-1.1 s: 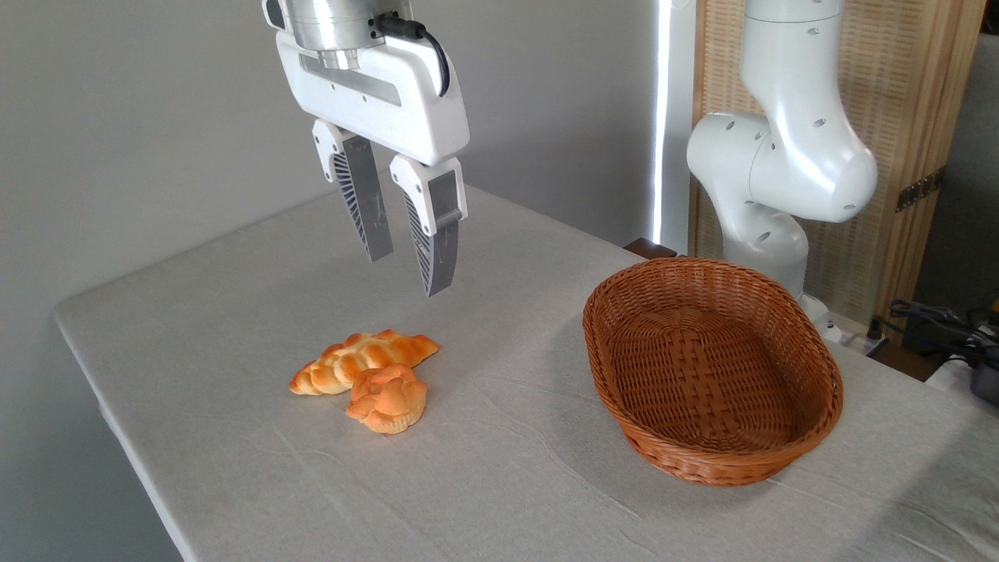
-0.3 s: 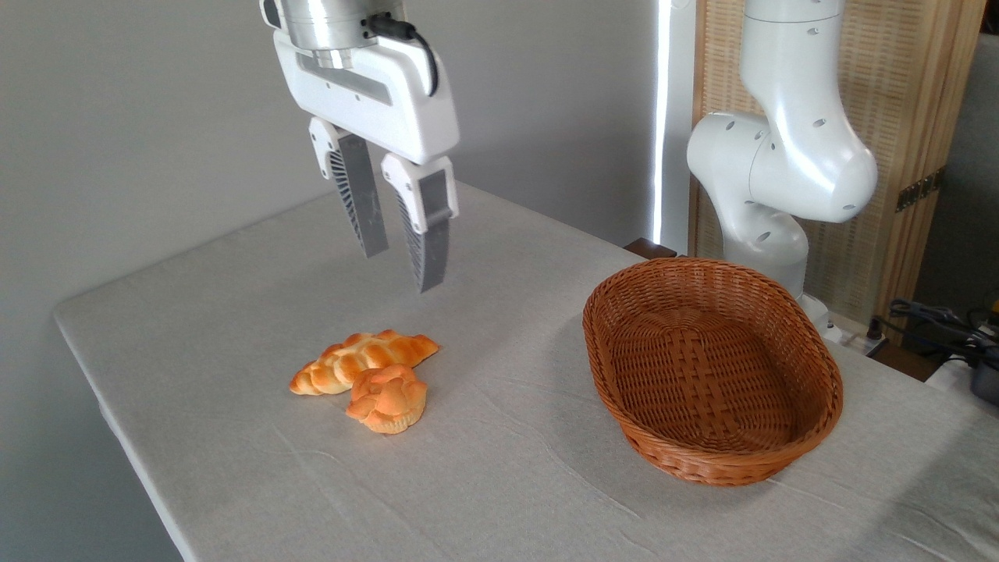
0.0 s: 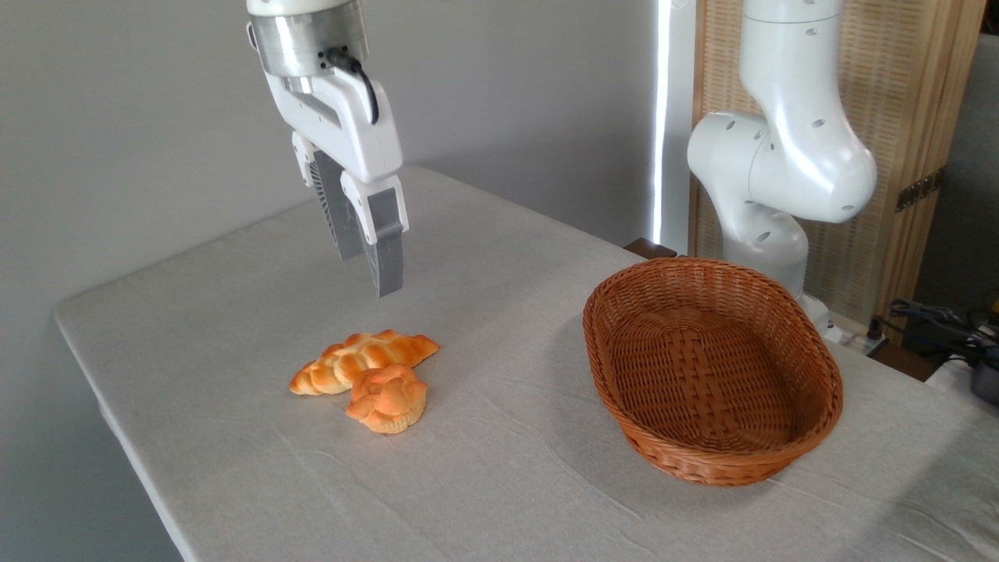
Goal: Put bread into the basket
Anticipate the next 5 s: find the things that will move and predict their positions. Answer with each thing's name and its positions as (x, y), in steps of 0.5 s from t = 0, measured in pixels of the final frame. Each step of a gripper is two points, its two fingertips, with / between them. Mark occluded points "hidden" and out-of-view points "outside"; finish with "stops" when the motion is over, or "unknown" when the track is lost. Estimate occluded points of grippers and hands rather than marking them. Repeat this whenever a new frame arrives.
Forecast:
round orange bread roll: (387, 400) (387, 400) (387, 400) (388, 400) (389, 400) (397, 306) (548, 247) (637, 281) (657, 292) stops
robot gripper: (353, 258)/(390, 293) (364, 318)/(397, 359) (370, 367)/(401, 411) (378, 378)/(399, 409) (386, 389)/(397, 407) (395, 290)/(404, 306) (542, 231)/(551, 244) (629, 269)/(639, 283) (647, 279)/(660, 297) (636, 274)/(654, 299) (534, 232)/(558, 267)

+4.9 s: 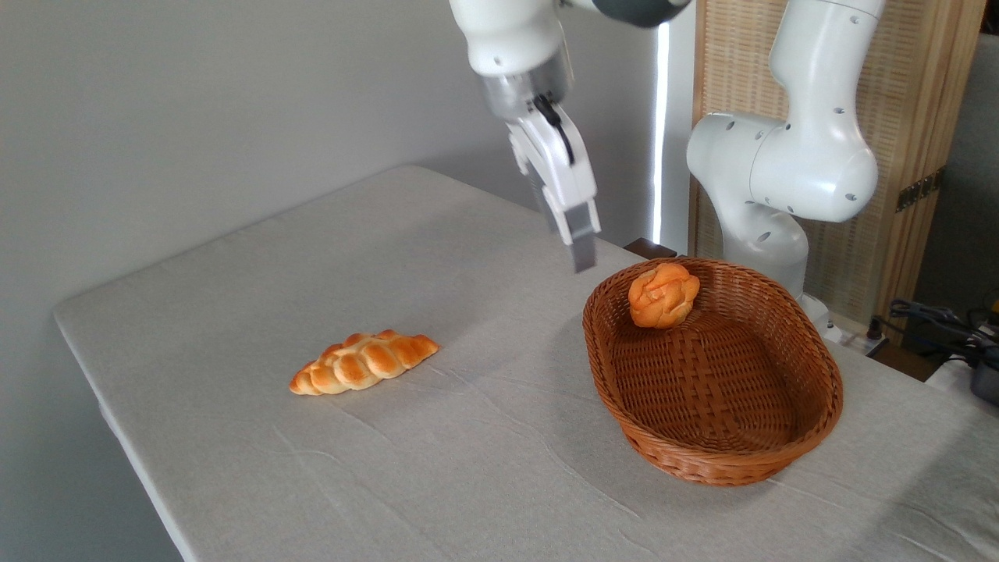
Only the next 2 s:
robot gripper: (565, 237)/(585, 270) (410, 211)/(448, 256) (362, 229)/(413, 266) (355, 243)/(406, 276) (361, 245)/(409, 278)

